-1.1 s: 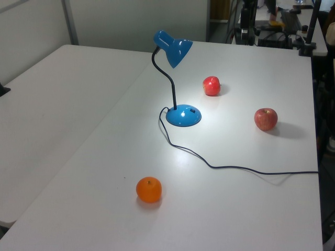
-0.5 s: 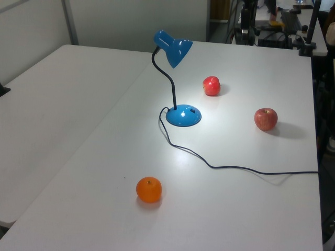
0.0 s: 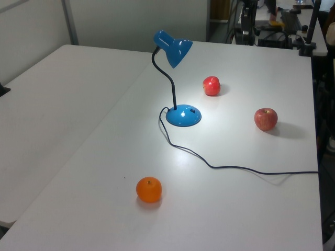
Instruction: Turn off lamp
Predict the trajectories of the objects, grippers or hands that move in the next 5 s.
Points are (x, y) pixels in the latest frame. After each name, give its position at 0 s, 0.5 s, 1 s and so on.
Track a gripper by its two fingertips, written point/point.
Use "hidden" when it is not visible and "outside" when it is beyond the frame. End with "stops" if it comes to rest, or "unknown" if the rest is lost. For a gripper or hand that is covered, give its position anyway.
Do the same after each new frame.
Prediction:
gripper: (248, 34)/(246, 40) (246, 39)/(246, 39) (229, 60)/(229, 60) (214, 87)/(214, 87) (201, 106)/(201, 106) (193, 109)/(193, 109) (194, 110)/(194, 110) (209, 115)/(209, 115) (229, 66)/(229, 66) (235, 44)/(235, 44) (247, 29)/(244, 37)

